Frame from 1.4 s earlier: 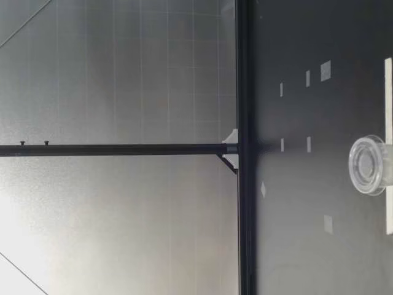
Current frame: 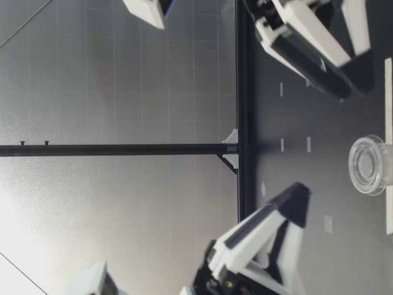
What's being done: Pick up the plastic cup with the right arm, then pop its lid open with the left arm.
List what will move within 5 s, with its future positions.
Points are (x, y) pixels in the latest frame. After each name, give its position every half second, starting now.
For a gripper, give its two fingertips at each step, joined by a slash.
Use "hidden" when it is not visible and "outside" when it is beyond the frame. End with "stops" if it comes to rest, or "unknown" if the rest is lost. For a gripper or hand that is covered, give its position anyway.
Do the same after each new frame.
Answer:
clear plastic cup: (376, 165) (376, 165) (376, 165) (377, 165) (380, 166) (384, 166) (327, 155) (230, 135) (159, 121) (190, 130) (227, 133)
clear plastic lid: (365, 165) (365, 165) (365, 165) (368, 167) (373, 171) (379, 176) (321, 164) (221, 141) (147, 124) (179, 132) (237, 135)
right gripper: (367, 94)/(345, 97) (377, 115)/(358, 116) (387, 137)/(371, 134) (392, 151)/(380, 147) (392, 156)/(385, 153) (392, 161)/(390, 158) (340, 155)/(334, 152) (252, 141)/(238, 138) (188, 133)/(166, 128) (219, 144)/(197, 137) (256, 151)/(233, 143)
left gripper: (306, 189)/(299, 184) (327, 187)/(320, 182) (348, 186)/(342, 180) (364, 185)/(357, 180) (372, 187)/(365, 182) (379, 189)/(372, 184) (327, 191)/(331, 187) (235, 193)/(258, 190) (161, 192)/(200, 190) (156, 177)/(204, 175) (140, 168)/(197, 163)

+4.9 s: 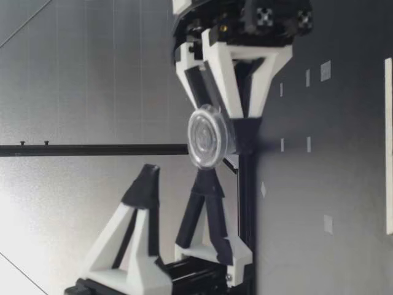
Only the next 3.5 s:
clear plastic cup: (216, 136) (213, 127) (180, 119) (171, 116) (173, 116) stops
right gripper: (244, 153)/(222, 144) (239, 142)/(224, 137) (205, 132)/(200, 135) (196, 130)/(194, 135) (198, 131)/(196, 135) stops
left gripper: (152, 165)/(207, 163) (152, 184)/(186, 173) (181, 193)/(186, 182) (190, 194)/(187, 183) (192, 194)/(189, 183) (196, 194)/(191, 183) (200, 195)/(194, 183) (201, 194)/(195, 183)

